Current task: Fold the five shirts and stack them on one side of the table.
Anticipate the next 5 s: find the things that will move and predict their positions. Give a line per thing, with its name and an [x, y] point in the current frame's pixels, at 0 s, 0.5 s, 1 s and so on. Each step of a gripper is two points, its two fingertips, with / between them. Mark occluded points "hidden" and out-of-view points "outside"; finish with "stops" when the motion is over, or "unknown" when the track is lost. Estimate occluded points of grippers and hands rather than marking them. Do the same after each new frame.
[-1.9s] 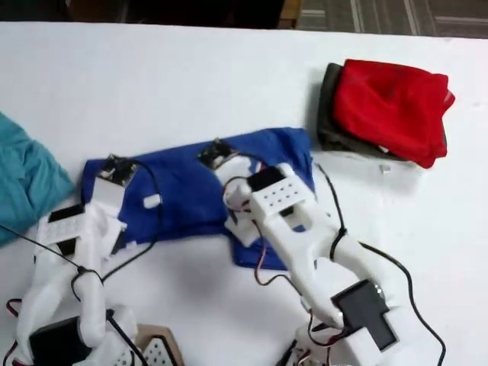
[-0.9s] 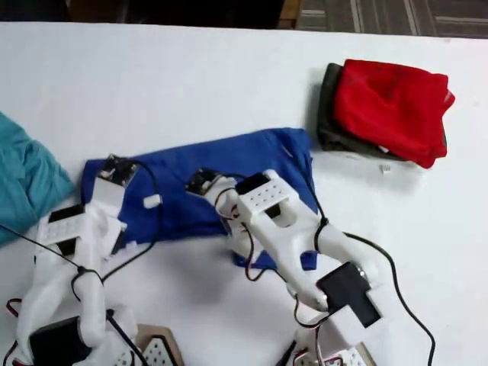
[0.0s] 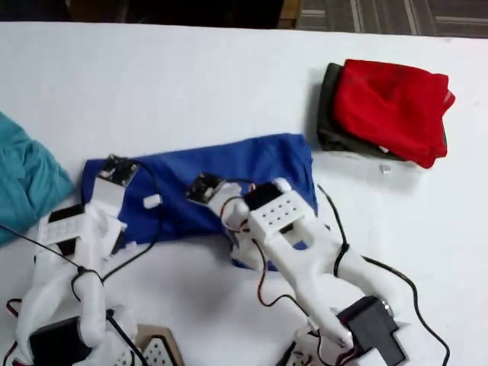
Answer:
blue shirt: [210, 198] [210, 198] [210, 199] [209, 200] [207, 199] [198, 193] [194, 191] stops
right gripper: [255, 246]/[247, 252] [265, 251]/[252, 260] [265, 249]/[254, 256] [265, 247]/[256, 253] [267, 237]/[259, 242] [267, 185]/[260, 189] [272, 162]/[264, 166] [279, 158]/[271, 161] [266, 169]/[255, 174] [244, 169]/[236, 173] [277, 169]/[269, 172]

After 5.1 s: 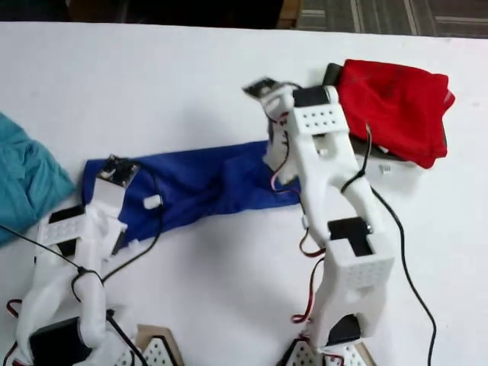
blue shirt: [194, 189] [194, 191] [194, 191] [194, 191] [194, 191] [197, 191] [197, 191] [196, 191] [190, 192] [191, 193] [213, 188]
left gripper: [105, 228]/[113, 231] [105, 228]/[113, 231] [93, 213]/[101, 216] [69, 204]/[99, 196] [72, 211]/[110, 212] [95, 213]/[136, 218] [87, 212]/[126, 216] [88, 211]/[127, 214] [87, 211]/[112, 212] [108, 203]/[116, 205] [167, 182]/[175, 185]
right gripper: [286, 169]/[278, 172] [313, 195]/[306, 198] [320, 194]/[311, 198] [321, 220]/[313, 225] [323, 226]/[315, 230] [325, 230]/[317, 234] [325, 230]/[317, 235] [325, 231]/[317, 236] [337, 235]/[329, 239] [357, 247]/[349, 250] [359, 261]/[351, 264]

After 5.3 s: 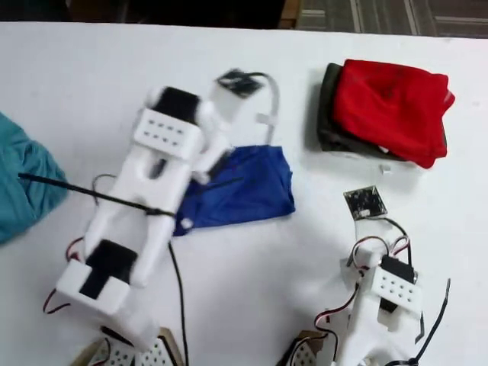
blue shirt: [227, 185] [234, 183] [239, 182] [237, 182] [236, 183] [234, 184] stops
left gripper: [202, 169]/[210, 173] [236, 155]/[250, 162] [259, 144]/[276, 155] [235, 149]/[249, 157] [210, 154]/[223, 160] [187, 158]/[199, 161] [167, 156]/[185, 159] [147, 154]/[172, 156] [149, 172]/[171, 174] [158, 194]/[172, 196] [166, 216]/[174, 219]
right gripper: [361, 270]/[353, 272] [361, 270]/[353, 272] [356, 266]/[348, 268] [333, 244]/[324, 247] [310, 223]/[299, 226] [292, 203]/[280, 207] [293, 187]/[280, 191] [295, 172]/[281, 175] [290, 162]/[275, 166] [285, 154]/[269, 158] [279, 146]/[262, 151]

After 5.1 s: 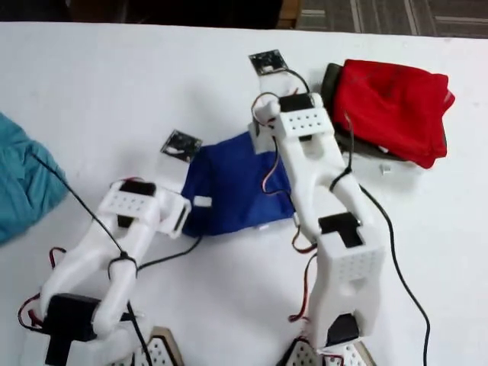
blue shirt: [233, 186] [233, 186] [233, 186] [233, 186] [236, 182] [266, 154] [351, 98] [385, 101] [391, 100] [395, 103] [396, 104]
left gripper: [168, 220]/[175, 223] [148, 222]/[155, 224] [128, 223]/[136, 224] [120, 223]/[128, 224] [120, 223]/[128, 224] [120, 223]/[128, 224] [120, 223]/[128, 224] [120, 223]/[128, 224] [120, 223]/[128, 224] [114, 224]/[124, 225] [44, 219]/[61, 214]
right gripper: [278, 145]/[261, 149] [274, 153]/[255, 158] [271, 162]/[249, 167] [268, 166]/[251, 170] [268, 161]/[260, 164] [297, 131]/[288, 134] [366, 98]/[358, 101] [427, 102]/[419, 105] [432, 104]/[422, 108] [446, 95]/[425, 95] [403, 94]/[384, 94]

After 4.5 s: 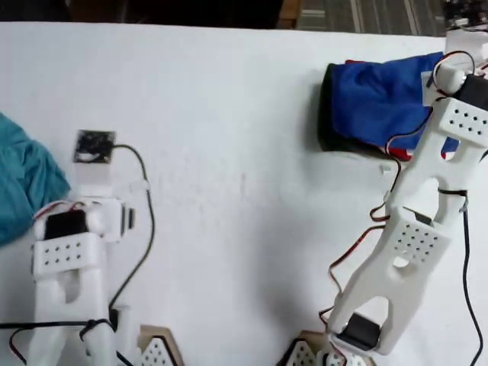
teal shirt: [20, 181] [20, 181] [20, 181] [35, 175] [57, 165] [91, 166] [164, 201] [184, 220] [179, 221] [158, 226] [138, 232]
left gripper: [114, 224]/[124, 225] [44, 219]/[61, 214] [15, 210]/[50, 200] [28, 191]/[61, 185] [48, 163]/[67, 162] [79, 152]/[88, 154] [142, 201]/[152, 206] [135, 217]/[150, 225] [116, 220]/[125, 224] [64, 231]/[73, 232] [13, 243]/[21, 241]
right gripper: [446, 95]/[425, 95] [403, 94]/[384, 94] [406, 113]/[388, 114] [395, 160]/[379, 161] [392, 182]/[378, 183] [390, 201]/[377, 202] [376, 202]/[363, 203] [317, 199]/[302, 202] [292, 206]/[277, 213] [255, 209]/[240, 218] [218, 212]/[203, 223]

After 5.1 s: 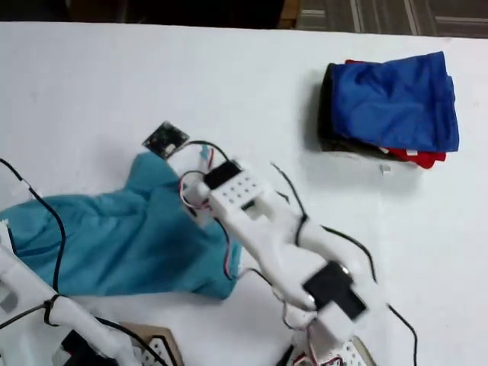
teal shirt: [133, 233] [133, 233] [137, 230] [137, 230] [137, 230] [137, 230] [138, 230] [139, 219] [142, 178] [144, 139] [138, 146]
left gripper: [3, 246]/[11, 242] [6, 236]/[16, 234] [30, 217]/[52, 216] [10, 217]/[33, 214] [3, 223]/[22, 217] [2, 227]/[17, 220] [10, 219]/[24, 216] [22, 204]/[29, 201] [18, 164]/[26, 163] [0, 146]/[5, 144] [0, 149]/[1, 147]
right gripper: [210, 213]/[196, 224] [203, 207]/[188, 220] [255, 147]/[238, 156] [229, 148]/[211, 159] [212, 156]/[195, 167] [199, 164]/[185, 175] [194, 163]/[185, 170] [192, 144]/[185, 150] [215, 107]/[207, 113] [255, 73]/[246, 80] [270, 63]/[260, 70]

